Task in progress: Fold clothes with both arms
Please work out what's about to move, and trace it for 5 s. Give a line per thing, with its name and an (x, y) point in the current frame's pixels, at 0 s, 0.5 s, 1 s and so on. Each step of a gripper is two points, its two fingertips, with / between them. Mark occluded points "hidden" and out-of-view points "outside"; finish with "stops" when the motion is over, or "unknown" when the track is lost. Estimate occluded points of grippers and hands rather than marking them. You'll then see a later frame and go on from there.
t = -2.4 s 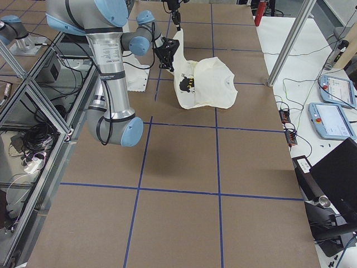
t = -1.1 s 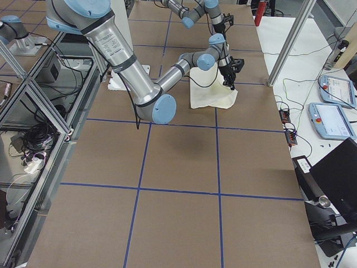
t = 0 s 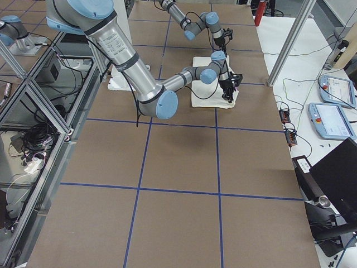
cream T-shirt: (214, 83) (214, 83) (214, 83) (214, 83) (214, 83) (214, 83) (214, 82) (217, 76) (222, 66) (224, 65) (227, 65)
robot's left gripper: (225, 57)/(225, 58) (219, 49)/(216, 54) (200, 51)/(197, 55) (193, 56)/(191, 59) (193, 58)/(192, 61) (193, 59)/(192, 62) (194, 60)/(194, 60) (208, 49)/(208, 49) (229, 45)/(229, 45) (241, 42)/(241, 43) (240, 37)/(236, 44)
robot's right gripper: (232, 100)/(230, 102) (231, 90)/(229, 100) (228, 90)/(227, 100) (228, 90)/(227, 100) (228, 90)/(226, 100) (228, 90)/(226, 101) (228, 91)/(226, 101) (228, 91)/(226, 101) (228, 92)/(226, 102) (227, 90)/(225, 100) (226, 79)/(224, 89)

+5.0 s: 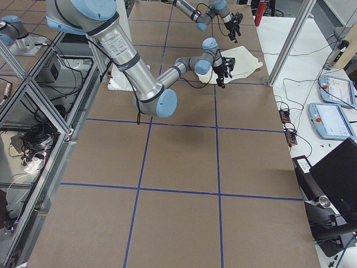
cream T-shirt: (227, 65) (227, 65) (227, 65) (227, 65) (227, 65) (225, 69) (222, 73) (216, 77) (211, 80) stops
robot's left gripper: (239, 37)/(236, 44) (237, 37)/(234, 44) (236, 39)/(232, 45) (236, 39)/(232, 46) (235, 39)/(232, 46) (235, 39)/(232, 46) (234, 40)/(231, 47) (234, 40)/(230, 47) (234, 40)/(230, 47) (233, 41)/(230, 47) (231, 44)/(228, 50)
robot's right gripper: (226, 78)/(224, 88) (226, 74)/(223, 80) (224, 78)/(222, 82) (222, 80)/(220, 84) (221, 81)/(220, 83) (219, 79)/(219, 79) (205, 89)/(205, 89) (196, 93)/(196, 94) (195, 88)/(194, 93) (182, 83)/(184, 92) (177, 81)/(181, 88)

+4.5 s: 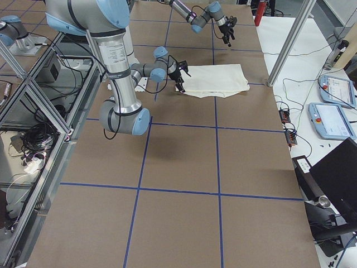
robot's left gripper: (233, 41)/(230, 47) (231, 44)/(228, 50) (230, 45)/(227, 51) (230, 45)/(227, 51) (231, 44)/(227, 50) (227, 36)/(223, 42) (224, 27)/(218, 32) stops
robot's right gripper: (183, 83)/(184, 92) (177, 82)/(181, 88) (178, 78)/(182, 83) (183, 68)/(185, 77) (188, 65)/(191, 73) (188, 65)/(193, 72) (187, 70)/(193, 74) (182, 77)/(190, 78) (177, 83)/(185, 84) (177, 85)/(183, 85) (179, 85)/(182, 85)

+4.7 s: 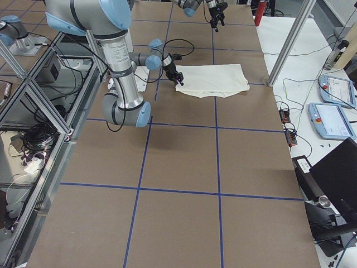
robot's left gripper: (223, 27)/(217, 33) (223, 27)/(217, 33) (223, 27)/(217, 33) (223, 27)/(217, 33) (223, 27)/(217, 33) (223, 27)/(217, 33) (221, 28)/(217, 33) (204, 35)/(203, 37) (184, 56)/(186, 56) (182, 66)/(184, 67) (180, 66)/(183, 67)
robot's right gripper: (178, 85)/(183, 85) (179, 85)/(182, 85) (181, 85)/(181, 85) (179, 90)/(180, 90) (176, 93)/(177, 93) (180, 86)/(184, 90) (190, 75)/(191, 85) (194, 73)/(191, 84) (196, 77)/(190, 89) stops

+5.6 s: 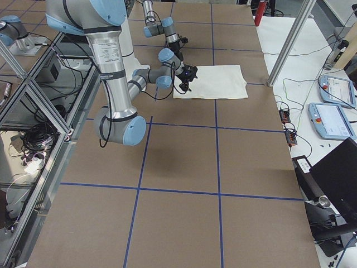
cream T-shirt: (210, 83) (210, 83) (210, 83) (210, 83) (210, 83) (210, 83) (210, 83) (210, 82) (211, 82) (210, 82) (203, 81)
robot's left gripper: (179, 66)/(182, 67) (177, 68)/(179, 68) (176, 69)/(178, 69) (177, 69)/(177, 69) (178, 69)/(178, 69) (178, 69)/(179, 69) (179, 69)/(179, 69) (179, 69)/(179, 69) (177, 70)/(177, 70) (177, 69)/(177, 69) (175, 61)/(175, 61)
robot's right gripper: (196, 79)/(191, 91) (196, 79)/(191, 91) (196, 79)/(191, 91) (195, 79)/(190, 91) (187, 79)/(180, 89) (179, 85)/(172, 93) (178, 85)/(172, 93) (182, 84)/(175, 91) (182, 87)/(179, 89) (181, 88)/(181, 88) (172, 74)/(172, 74)

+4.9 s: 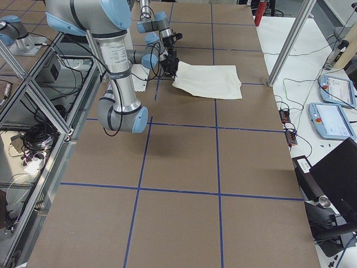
cream T-shirt: (208, 81) (196, 81) (197, 82) (197, 83) (200, 85) (201, 85) (203, 85) stops
robot's left gripper: (176, 65)/(176, 65) (171, 50)/(171, 50) (175, 49)/(175, 49) (192, 52)/(192, 52) (208, 61)/(208, 61) (217, 66)/(217, 66) (219, 68)/(219, 68) (219, 68)/(219, 68) (217, 63)/(218, 67) (210, 61)/(208, 63) (204, 65)/(201, 66)
robot's right gripper: (177, 79)/(177, 79) (164, 68)/(163, 68) (171, 72)/(170, 72) (185, 72)/(185, 72) (201, 79)/(200, 79) (210, 85)/(210, 85) (213, 86)/(212, 87) (214, 87)/(213, 87) (218, 80)/(213, 87) (216, 76)/(211, 86) (215, 76)/(211, 86)

